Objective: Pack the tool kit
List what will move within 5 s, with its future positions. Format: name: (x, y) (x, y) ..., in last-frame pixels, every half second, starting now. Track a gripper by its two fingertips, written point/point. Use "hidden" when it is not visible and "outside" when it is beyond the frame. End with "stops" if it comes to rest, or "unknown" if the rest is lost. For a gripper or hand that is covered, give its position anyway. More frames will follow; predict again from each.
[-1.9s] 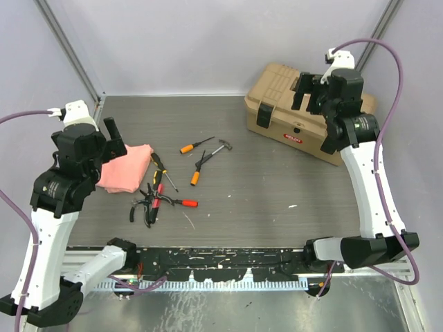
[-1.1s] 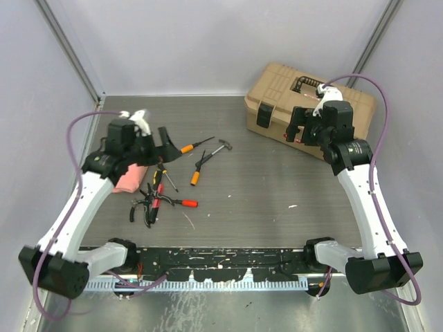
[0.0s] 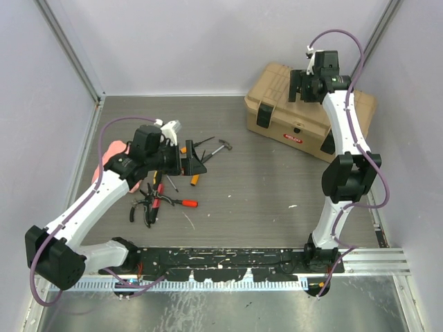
tan toolbox: (309, 113) (309, 113) (309, 113) (309, 113) (309, 113) (308, 114) (298, 124) (293, 129) (291, 137) (291, 140) (291, 143)
robot's left gripper: (187, 170)/(206, 169) (186, 170)/(205, 170) (185, 171)/(204, 172) (185, 171)/(204, 172) (184, 173)/(203, 174) (184, 173)/(203, 174) (186, 174)/(204, 175) (204, 174)/(219, 175) (235, 172)/(251, 172) (245, 159)/(259, 159) (235, 154)/(248, 151)
robot's right gripper: (290, 99)/(315, 98) (286, 101)/(309, 99) (285, 99)/(308, 96) (284, 95)/(307, 92) (281, 98)/(304, 96) (280, 101)/(302, 97) (268, 112)/(290, 107) (264, 118)/(285, 114) (258, 127)/(278, 123) (258, 129)/(278, 123) (257, 134)/(277, 128)

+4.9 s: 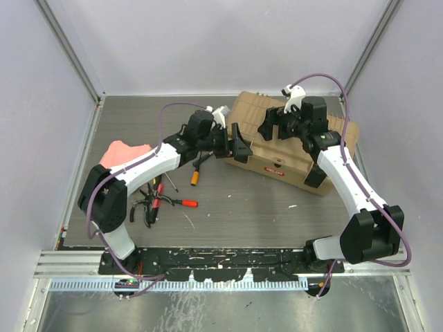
tan toolbox: (291, 142) (289, 151) (284, 164) (279, 166) stops
robot's left gripper: (237, 154)/(251, 151) (229, 154)/(243, 150) (226, 152)/(240, 148) (219, 157)/(232, 150) (224, 156)/(229, 146) (222, 155)/(226, 145) (214, 148)/(218, 137) (213, 149)/(218, 138) (217, 150)/(219, 139) (218, 151)/(218, 139) (220, 149)/(220, 139)
robot's right gripper: (258, 132)/(277, 127) (255, 139)/(274, 134) (248, 148)/(268, 143) (245, 152)/(266, 147) (244, 151)/(265, 146) (244, 151)/(265, 146) (247, 157)/(270, 153) (248, 143)/(272, 139) (234, 140)/(256, 134) (233, 131)/(255, 123) (232, 129)/(253, 121)

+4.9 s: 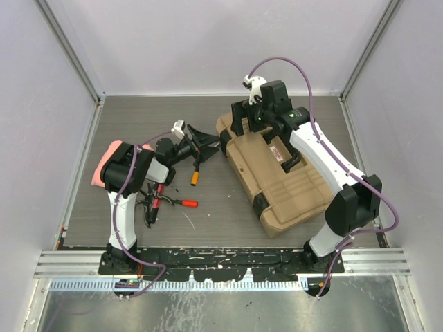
robot's left gripper: (219, 148)/(219, 137) (227, 156)/(227, 149) (243, 174)/(244, 171) (244, 176)/(247, 176) (217, 160)/(219, 159) (220, 157)/(220, 157) (221, 155)/(222, 156) (225, 150)/(225, 153) (226, 154)/(225, 156) (227, 156)/(226, 158) (227, 158)/(226, 159)
robot's right gripper: (232, 129)/(253, 122) (231, 131)/(251, 122) (231, 138)/(247, 127) (232, 143)/(246, 129) (233, 144)/(246, 129) (232, 144)/(246, 129) (232, 144)/(246, 129) (232, 143)/(248, 130) (294, 120)/(324, 126) (312, 146)/(335, 160) (306, 141)/(329, 152)

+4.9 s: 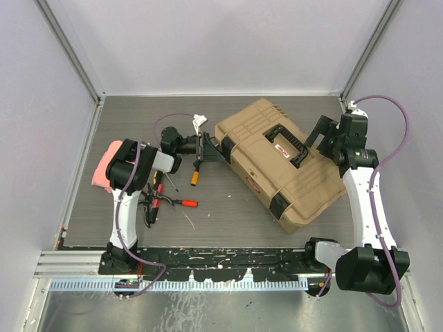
robot's left gripper: (227, 158)/(226, 159) (227, 159)/(227, 159) (225, 162)/(225, 162) (226, 160)/(226, 159) (228, 159)/(227, 158) (228, 159)/(227, 158) (228, 159)/(227, 157) (228, 159)/(227, 157) (227, 159)/(226, 157) (223, 158)/(223, 156) (220, 153)/(219, 151)
robot's right gripper: (306, 141)/(330, 152) (307, 139)/(330, 150) (307, 138)/(330, 148) (305, 140)/(329, 149) (291, 119)/(314, 122) (245, 155)/(264, 148) (246, 150)/(267, 142) (248, 148)/(267, 143) (247, 147)/(267, 143) stops

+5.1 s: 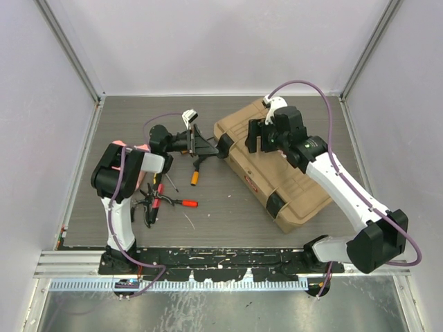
robot's left gripper: (219, 153)/(218, 150) (206, 159)/(205, 154) (195, 162)/(200, 161) (206, 191)/(214, 197) (239, 215)/(250, 227) (263, 217)/(273, 228) (270, 209)/(279, 221) (274, 211)/(281, 222) (274, 213)/(279, 220) (273, 213)/(277, 218) (272, 213)/(276, 218)
robot's right gripper: (245, 144)/(265, 141) (244, 144)/(265, 140) (239, 146)/(260, 141) (244, 142)/(267, 135) (264, 173)/(288, 167) (263, 180)/(287, 173) (262, 177)/(286, 169) (258, 174)/(280, 167) (256, 173)/(278, 166) stops

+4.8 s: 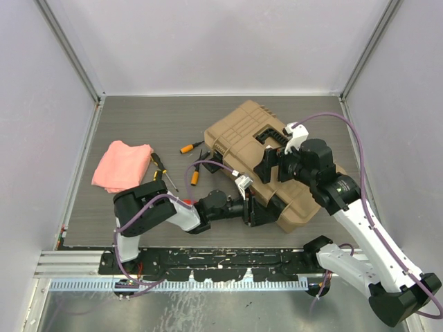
robot's left gripper: (272, 213)/(276, 218) (272, 214)/(275, 218) (269, 215)/(272, 218) (273, 212)/(275, 218) (267, 210)/(271, 220) (253, 208)/(261, 220) (222, 199)/(236, 211) (198, 199)/(217, 205) stops
robot's right gripper: (255, 170)/(277, 164) (254, 169)/(276, 163) (253, 167)/(275, 161) (254, 166)/(277, 160) (254, 167)/(276, 161) (253, 170)/(275, 163) (255, 173)/(278, 166) (259, 174)/(280, 166) (273, 143)/(297, 139) (282, 142)/(305, 149) (287, 138)/(308, 152)

